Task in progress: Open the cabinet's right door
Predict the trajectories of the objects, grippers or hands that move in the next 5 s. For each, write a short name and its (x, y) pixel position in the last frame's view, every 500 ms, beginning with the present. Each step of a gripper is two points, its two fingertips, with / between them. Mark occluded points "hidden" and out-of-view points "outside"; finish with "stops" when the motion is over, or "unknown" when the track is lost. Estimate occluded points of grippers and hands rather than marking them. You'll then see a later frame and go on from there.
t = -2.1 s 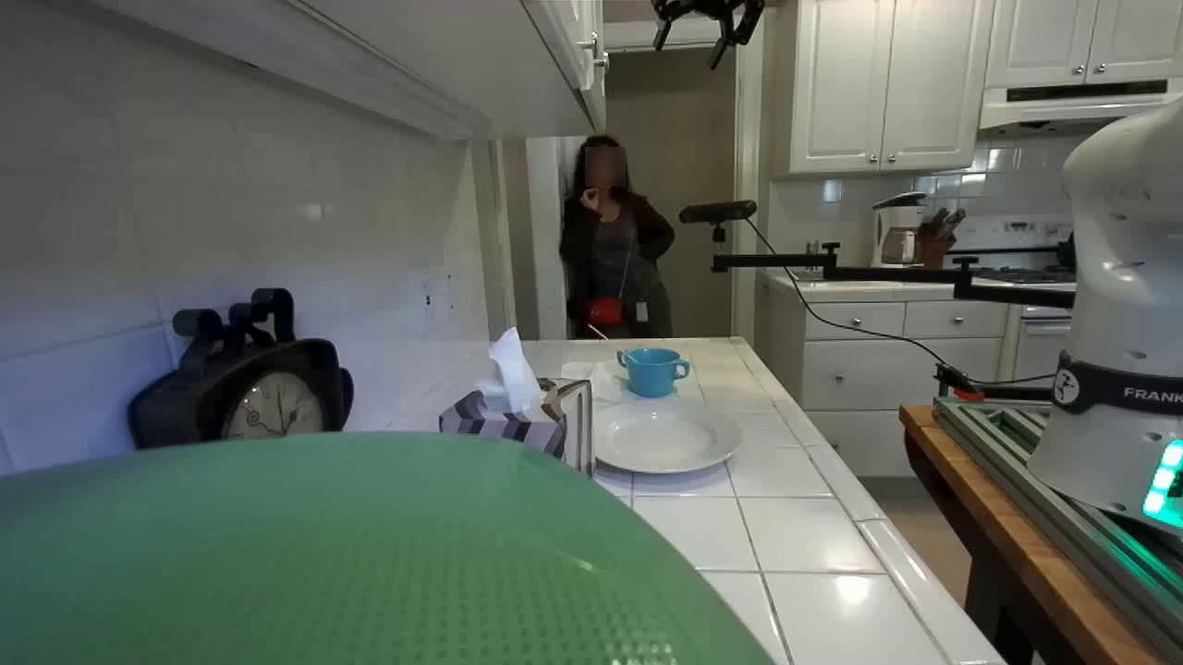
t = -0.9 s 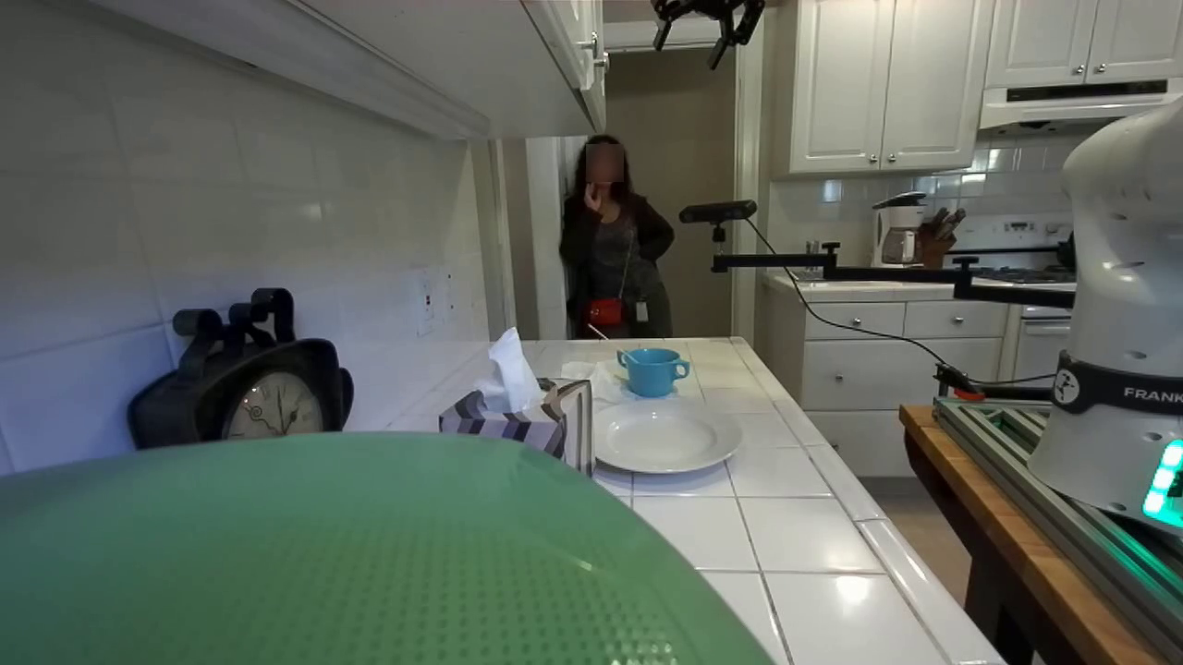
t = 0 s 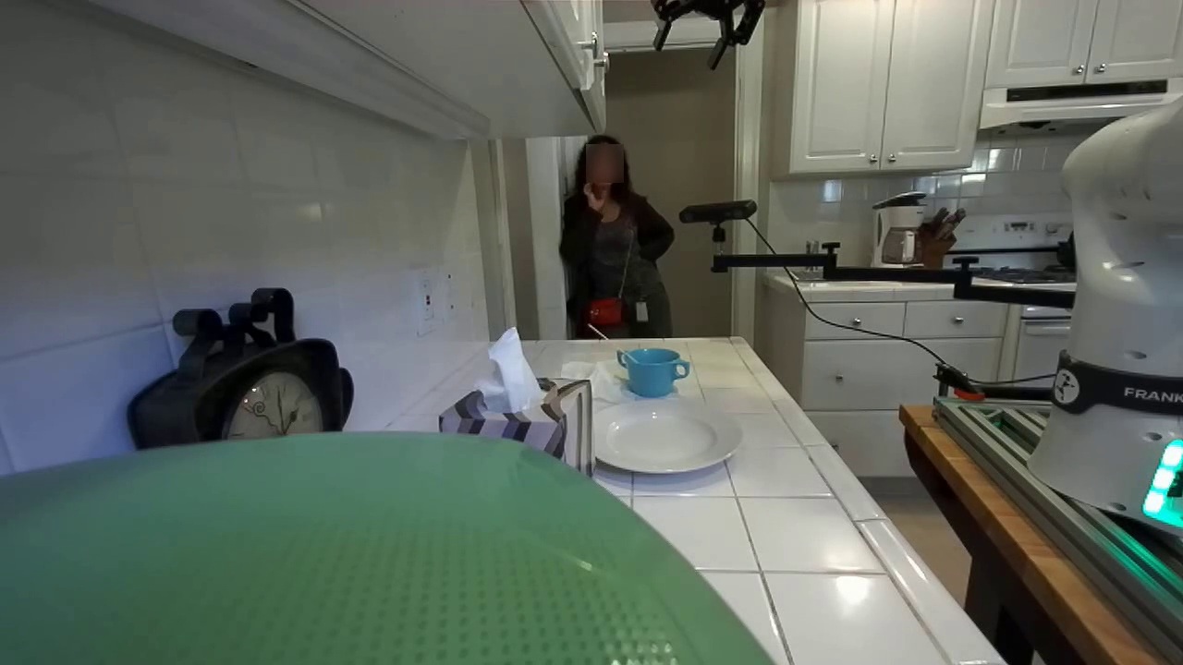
gripper: (708, 65)/(658, 47) (708, 65)/(658, 47) (705, 22)/outside outside outside outside outside (713, 1)/outside (705, 43)/(652, 27) (695, 55)/(642, 40) (685, 63)/(632, 51)

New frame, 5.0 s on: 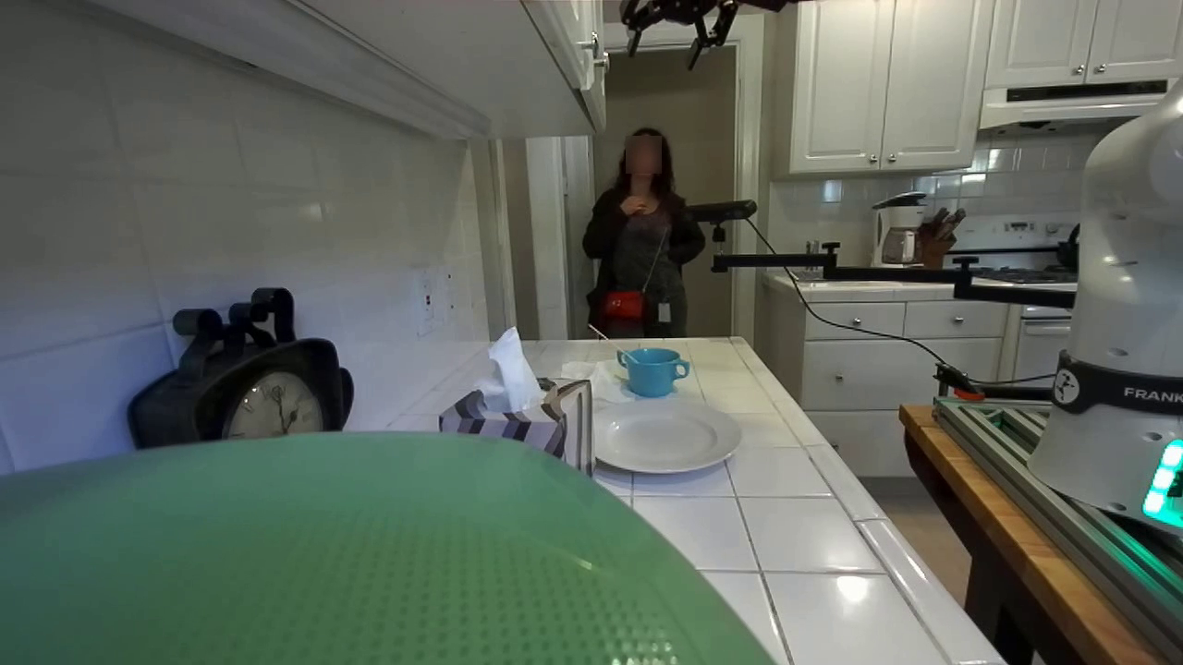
gripper: (685, 63)/(632, 51) (677, 62)/(623, 50) (676, 62)/(623, 50) (675, 55)/(622, 42) (662, 49)/(608, 33) (659, 56)/(604, 42) (655, 63)/(601, 51) (653, 66)/(599, 55) (639, 69)/(599, 60) (622, 65)/(599, 59) (616, 60)/(600, 56)

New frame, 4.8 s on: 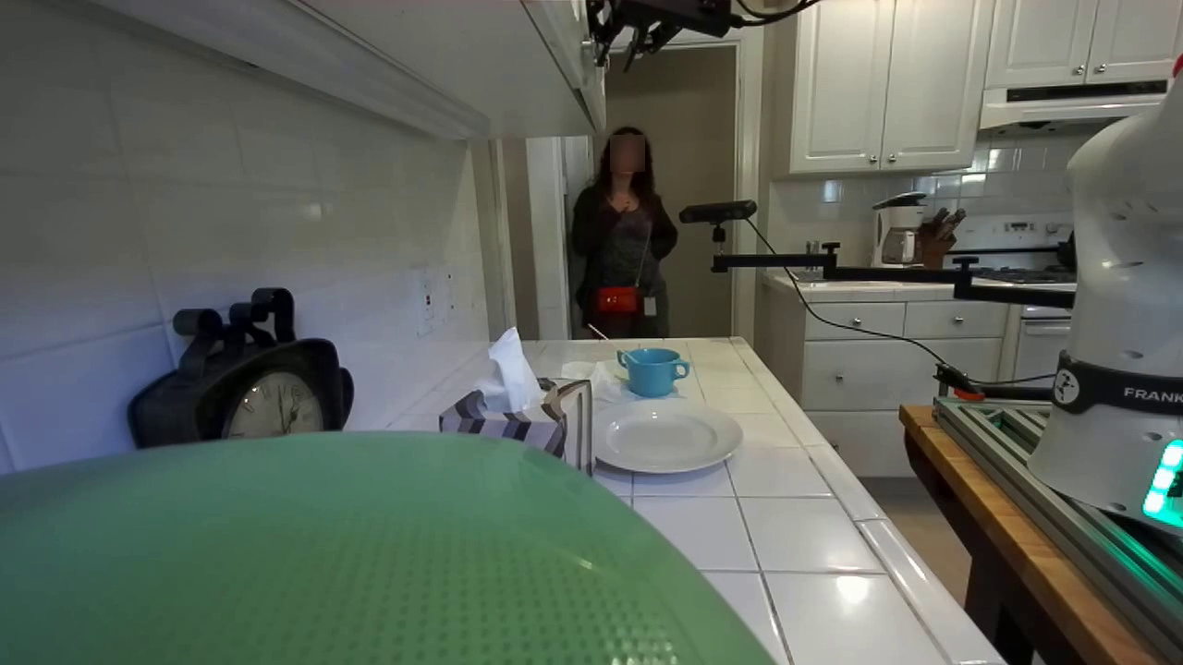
gripper: (621, 63)/(599, 58) (610, 57)/(602, 55) (611, 55)/(604, 53) (642, 32)/(634, 30) (658, 25)/(630, 16) (666, 37)/(612, 21) (660, 50)/(606, 37) (657, 59)/(603, 49) (643, 61)/(605, 54) stops

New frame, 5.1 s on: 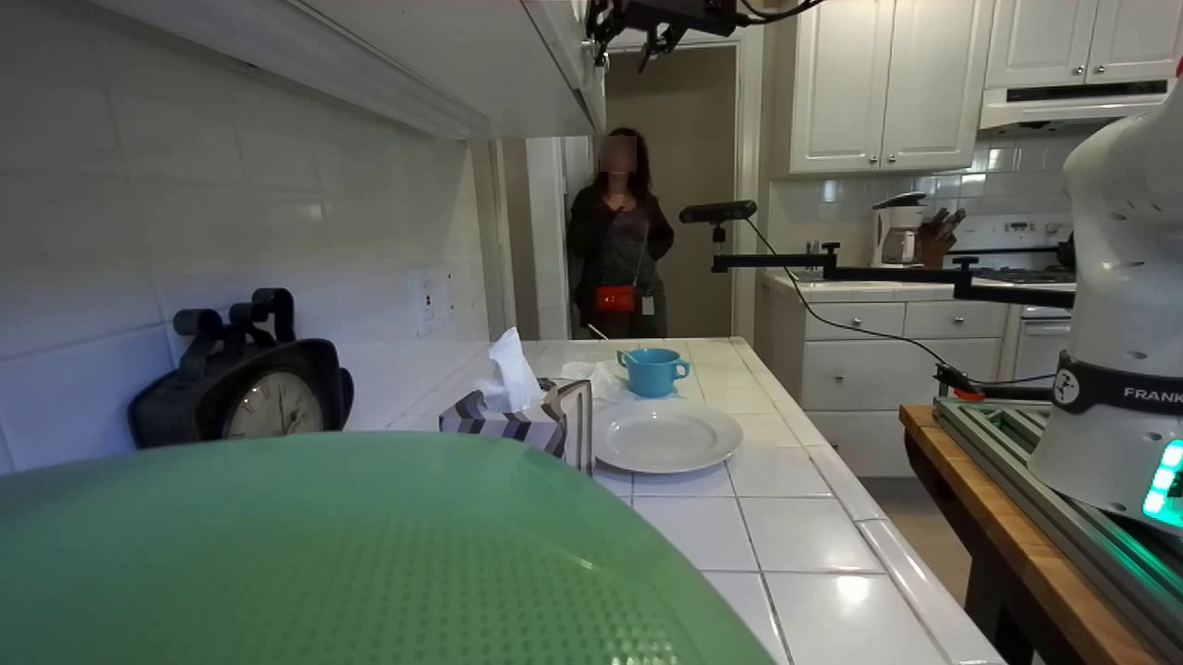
white cabinet door: (595, 61) (595, 61) (595, 61) (601, 59) (607, 57) (614, 55) (626, 54) (639, 54) (654, 54) (663, 55) (670, 55)
gripper: (636, 65)/(597, 57) (611, 62)/(601, 60) (610, 62)/(601, 60) (614, 62)/(606, 59) (629, 62)/(621, 60) (646, 63)/(638, 60) (668, 64)/(661, 62) (691, 67)/(684, 64) (719, 71)/(713, 68) (732, 74)/(727, 72) (747, 78)/(742, 77)

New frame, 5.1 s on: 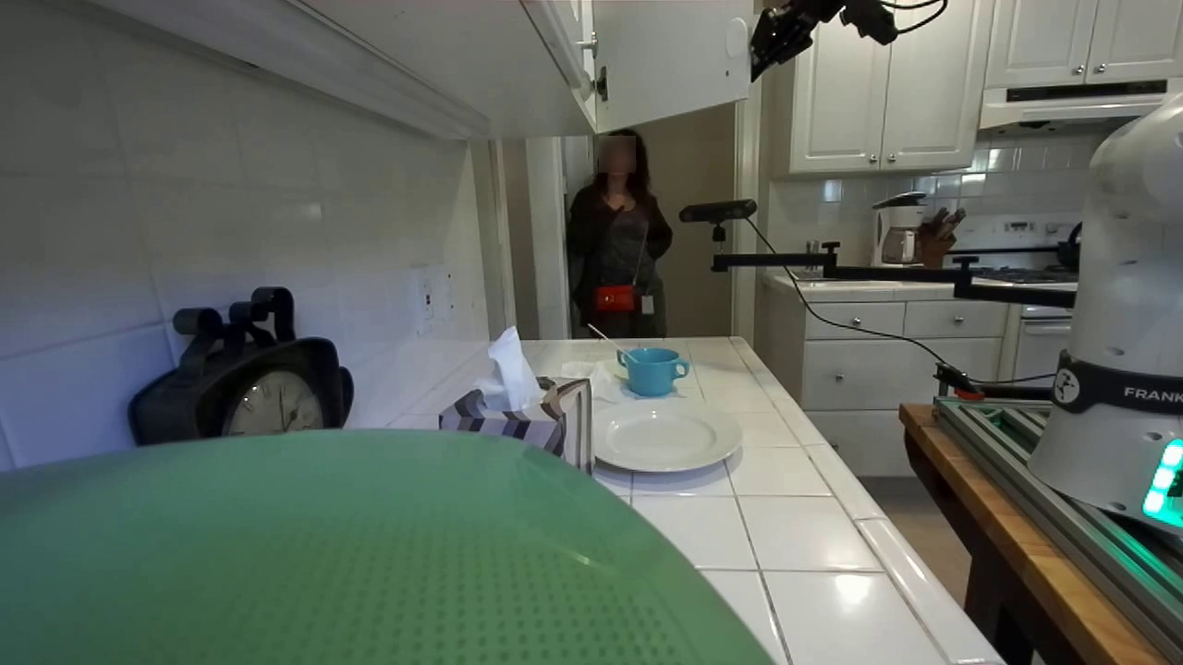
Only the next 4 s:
gripper: (748, 79)/(743, 77) (757, 83)/(754, 81) (764, 87)/(761, 85) (775, 91)/(764, 86) (779, 91)/(764, 85) (799, 90)/(790, 86) (820, 84)/(815, 80) (805, 81)/(805, 77) (789, 49)/(784, 40)

